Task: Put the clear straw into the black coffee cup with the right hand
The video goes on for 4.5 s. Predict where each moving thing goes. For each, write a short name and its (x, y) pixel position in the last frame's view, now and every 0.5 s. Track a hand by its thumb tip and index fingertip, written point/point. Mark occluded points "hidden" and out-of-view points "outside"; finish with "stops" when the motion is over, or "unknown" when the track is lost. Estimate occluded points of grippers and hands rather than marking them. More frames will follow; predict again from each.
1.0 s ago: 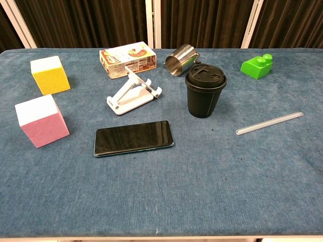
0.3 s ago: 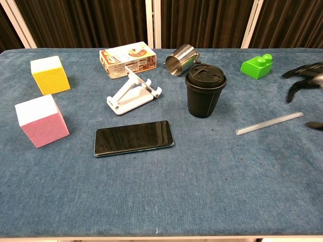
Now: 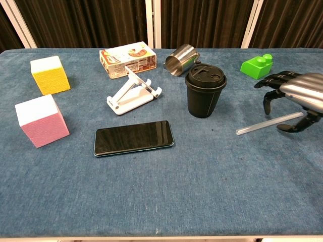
clear plastic straw: (270, 124) (270, 123) (267, 118) (257, 52) (233, 20) (213, 31) (205, 38) (209, 48) (216, 73) (216, 78)
right five-fingered robot hand: (277, 127)/(267, 113) (266, 127)/(263, 120) (264, 122)/(263, 115) (253, 49)/(256, 41) (231, 10)/(234, 5) (209, 24)/(214, 18) (203, 35)/(207, 28) (213, 36)/(210, 11) (251, 20)/(255, 0) outside

